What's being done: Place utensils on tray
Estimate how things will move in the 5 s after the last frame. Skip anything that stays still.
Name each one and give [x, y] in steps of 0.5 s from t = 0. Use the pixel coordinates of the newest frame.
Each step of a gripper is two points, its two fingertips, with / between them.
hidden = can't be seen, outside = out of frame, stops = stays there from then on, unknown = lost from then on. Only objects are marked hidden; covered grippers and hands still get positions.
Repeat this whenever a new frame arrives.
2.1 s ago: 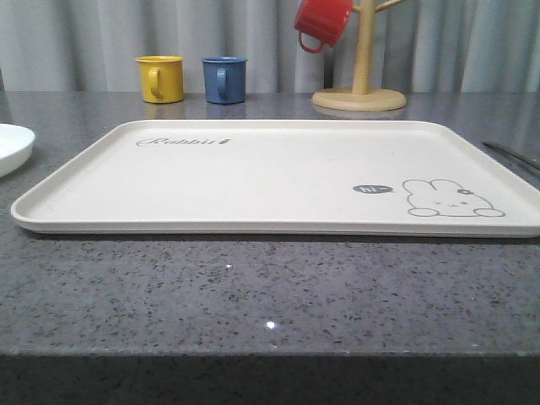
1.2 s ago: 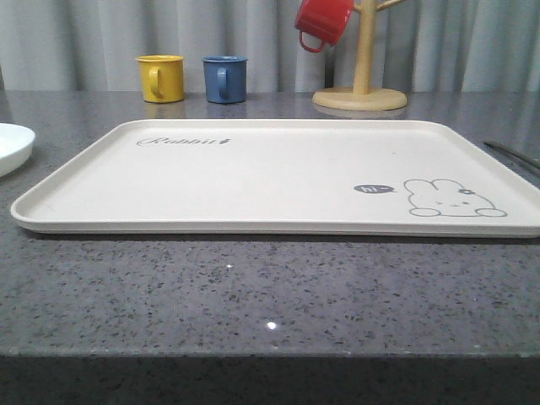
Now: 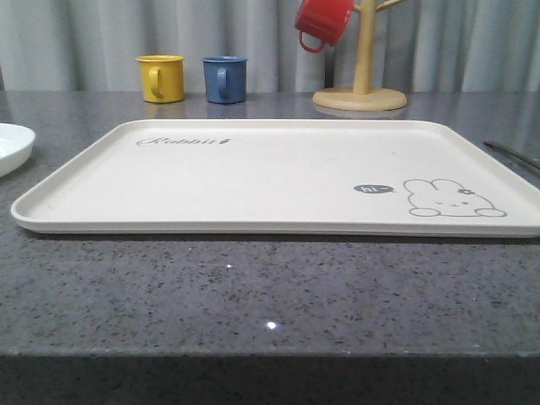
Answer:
white plate: [10, 149] [10, 149] [10, 149] [10, 149] [36, 147] [102, 143] [167, 140] [196, 152] [198, 170] stops
robot's left gripper: outside outside outside outside outside outside [60, 57]/[61, 56] [122, 140]/[130, 137] [96, 89]/[128, 84] outside outside

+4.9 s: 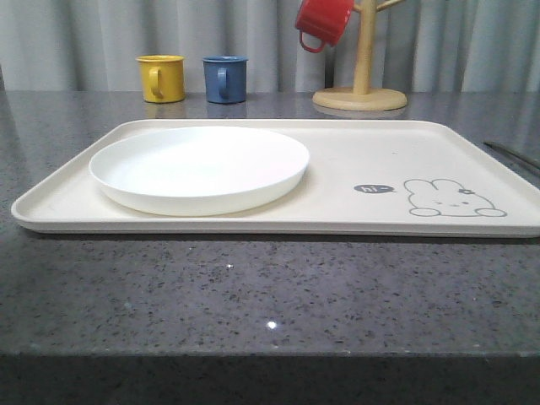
metal fork: [518, 157] [518, 157] [518, 157] [518, 157] [518, 158] [505, 140] [470, 94] [373, 155] [359, 176] stops
robot's right gripper: outside outside outside [533, 163]/outside outside outside [467, 87]/[475, 88] [352, 144]/[360, 146] [347, 157]/[367, 163] [385, 97]/[414, 101] outside

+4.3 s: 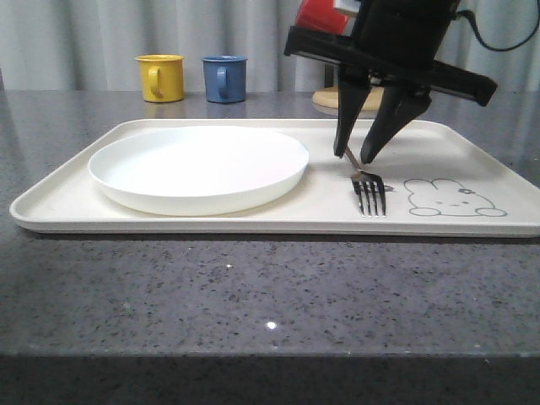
pair of metal chopsticks: hidden hidden hidden hidden hidden hidden [486, 120] [420, 165] [414, 173] [411, 174] [409, 174]
robot's right gripper: [346, 141]/[372, 148] outside outside outside outside outside [491, 117]/[508, 121] [424, 158]/[440, 164] [415, 165]/[437, 173] [475, 96]/[510, 102] outside

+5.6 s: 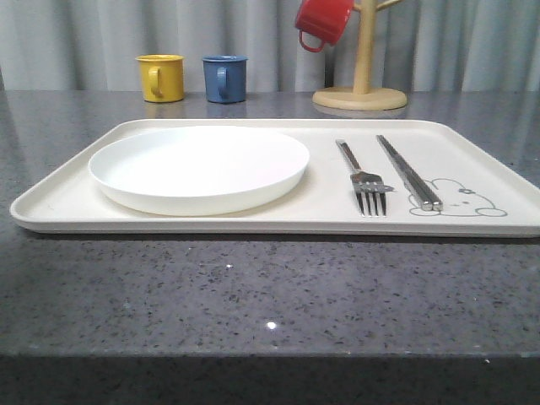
robot's right gripper: outside outside outside outside [446, 138]/[454, 141] [464, 163]/[472, 165] [454, 154]/[483, 160] outside outside outside outside

